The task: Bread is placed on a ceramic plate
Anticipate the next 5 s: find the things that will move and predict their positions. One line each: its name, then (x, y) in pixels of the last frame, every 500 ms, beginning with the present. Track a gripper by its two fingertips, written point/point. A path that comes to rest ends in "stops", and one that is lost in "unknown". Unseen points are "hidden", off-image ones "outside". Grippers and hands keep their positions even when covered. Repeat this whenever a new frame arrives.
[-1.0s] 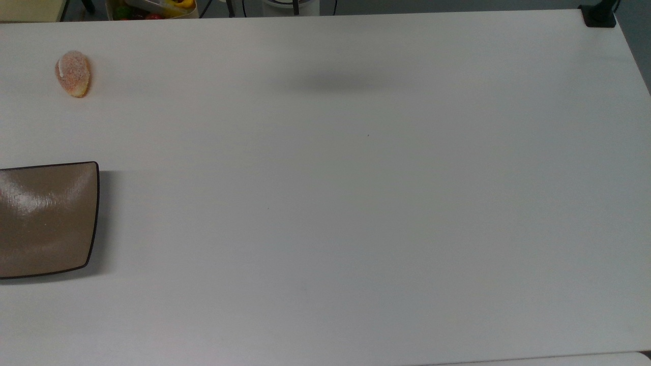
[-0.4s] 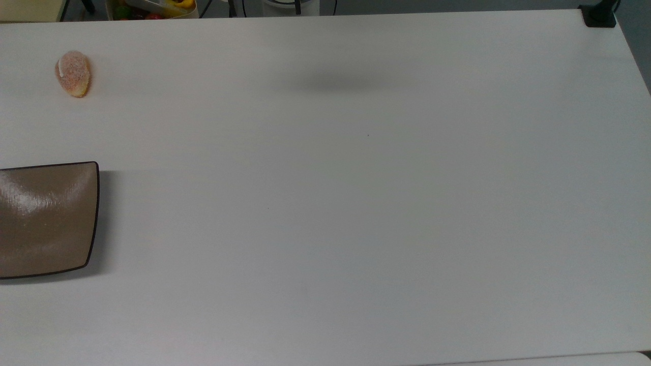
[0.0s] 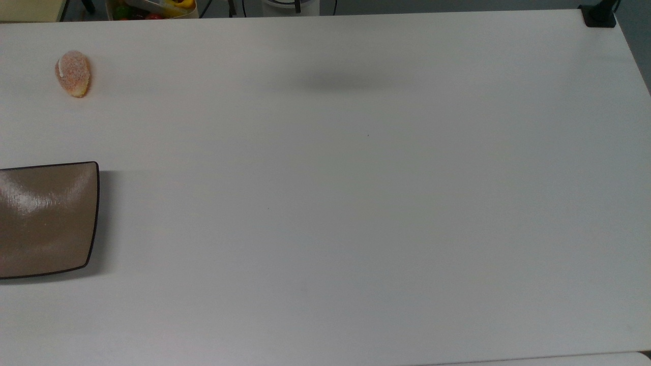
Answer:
oval bread roll: (73, 74) (73, 74) (73, 74) (73, 74) (73, 74) (73, 74) (73, 74) (73, 75) (68, 67) (53, 68) (35, 100)
black robot gripper: (234, 14)/(298, 13) (184, 14)/(246, 5) (83, 14)/(141, 5) (39, 20)/(94, 13) (35, 43)/(85, 36) (42, 69)/(89, 62) (47, 76)/(90, 69) (59, 72)/(82, 69) (56, 62)/(75, 60) (39, 61)/(60, 59) (22, 90)/(47, 92)

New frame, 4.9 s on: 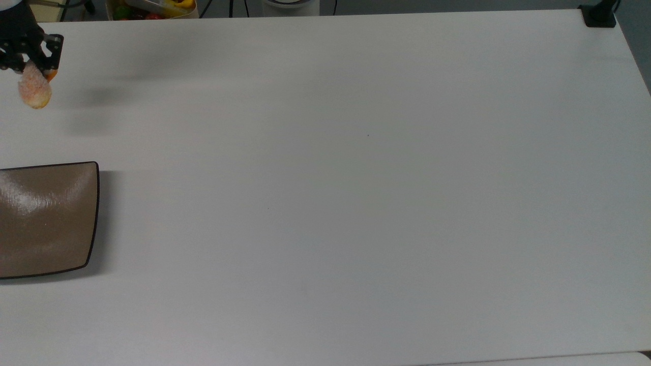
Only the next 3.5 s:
oval bread roll: (37, 84) (28, 155) (36, 205) (38, 225) stops
black robot gripper: (23, 74)/(48, 76) (16, 144)/(42, 149) (26, 194)/(50, 200) (19, 214)/(60, 220) (9, 215)/(67, 224) (2, 204)/(50, 214) (5, 151)/(64, 160) outside

